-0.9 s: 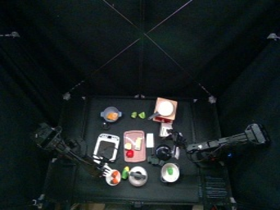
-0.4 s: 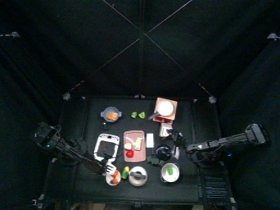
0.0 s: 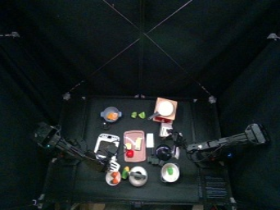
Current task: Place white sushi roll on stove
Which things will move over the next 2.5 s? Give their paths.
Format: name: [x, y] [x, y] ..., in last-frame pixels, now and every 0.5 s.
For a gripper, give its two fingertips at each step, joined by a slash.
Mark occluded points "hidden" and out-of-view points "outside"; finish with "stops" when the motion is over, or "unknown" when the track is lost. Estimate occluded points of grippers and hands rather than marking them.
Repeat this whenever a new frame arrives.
white sushi roll: hidden [106, 161] [106, 156] [106, 153] stops
robot's left gripper: [109, 160]/[116, 164] [109, 153]/[116, 157] [103, 147]/[111, 149] [105, 144]/[112, 146] stops

